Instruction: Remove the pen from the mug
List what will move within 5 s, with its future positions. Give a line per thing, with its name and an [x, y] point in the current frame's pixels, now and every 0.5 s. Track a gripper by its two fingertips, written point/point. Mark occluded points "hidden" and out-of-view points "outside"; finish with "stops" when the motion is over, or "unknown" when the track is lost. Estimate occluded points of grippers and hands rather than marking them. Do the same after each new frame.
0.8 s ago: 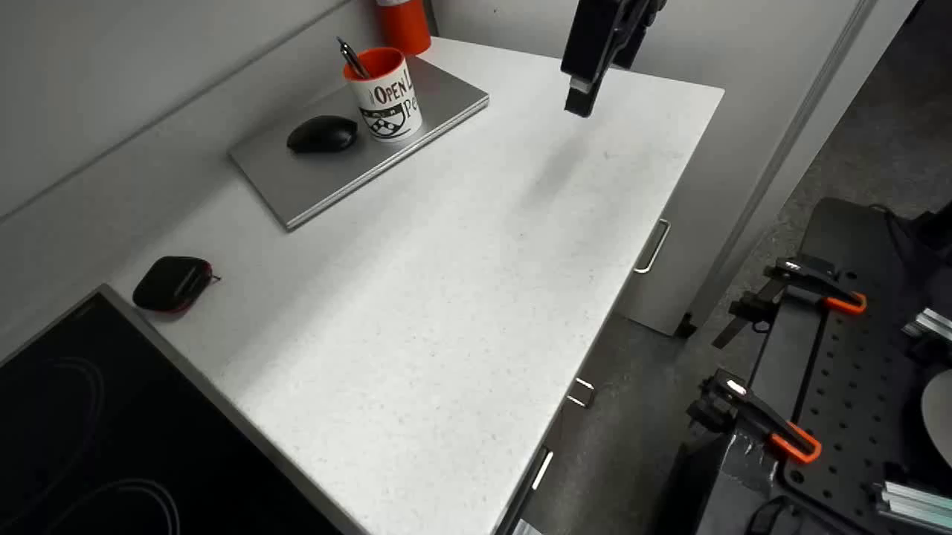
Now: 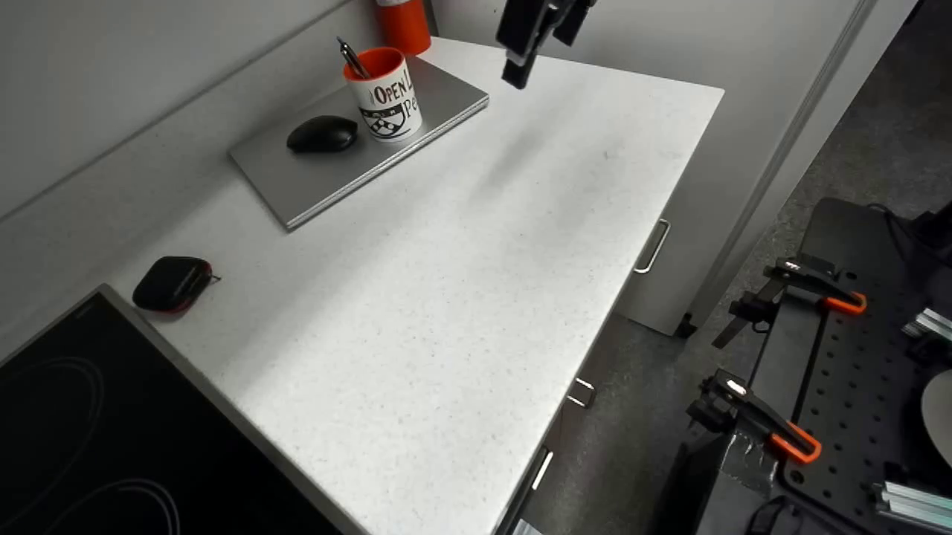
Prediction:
gripper: [561, 41]/[516, 81] [456, 25]/[402, 59] [445, 25]/[390, 57] [400, 8]/[343, 37] [367, 0]/[310, 26] [376, 14]/[322, 41] [372, 29]/[320, 57] [359, 34]/[308, 63] [358, 42]/[316, 67] [338, 38]/[323, 47] [340, 35]/[337, 37]

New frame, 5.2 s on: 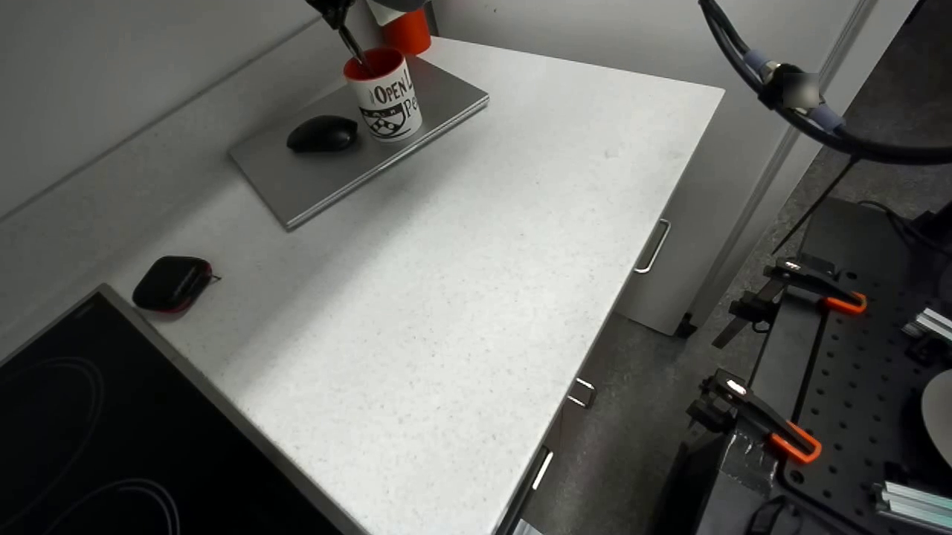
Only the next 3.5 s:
black pen: [361, 61] [409, 36] [457, 10] [496, 30] [529, 79] [562, 129] [571, 146] [570, 147]
gripper: [333, 20]/[330, 21] outside outside outside/[474, 1] [523, 89]/[521, 92] [534, 101]/[524, 109] [545, 79]/[508, 102] unknown

